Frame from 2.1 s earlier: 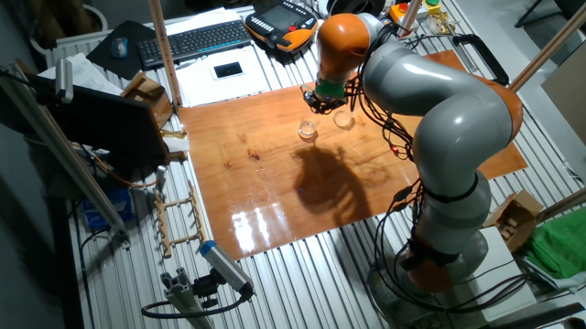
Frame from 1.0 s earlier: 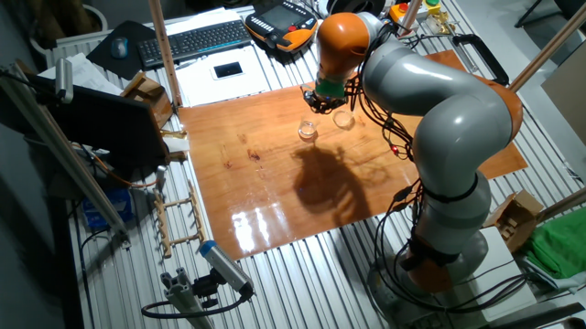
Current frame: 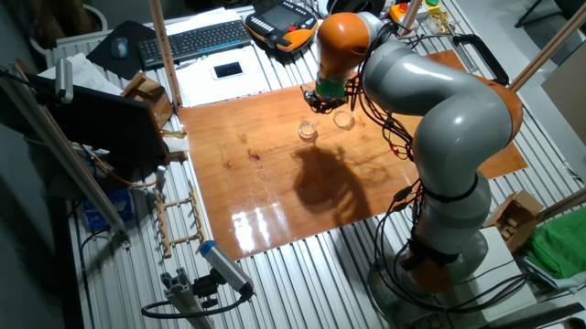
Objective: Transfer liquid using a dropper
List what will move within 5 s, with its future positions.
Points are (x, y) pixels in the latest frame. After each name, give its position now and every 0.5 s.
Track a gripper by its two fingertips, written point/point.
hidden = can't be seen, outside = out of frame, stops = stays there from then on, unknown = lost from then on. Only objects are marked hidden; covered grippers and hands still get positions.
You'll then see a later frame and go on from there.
clear plastic dropper: (313, 119) (322, 114) (331, 109) (343, 107) (349, 110) (347, 111) stops
gripper: (318, 110)/(320, 111) (322, 107)/(324, 107) (332, 102)/(334, 102) (344, 100)/(346, 100) (349, 102)/(351, 102) (349, 105)/(350, 105) stops

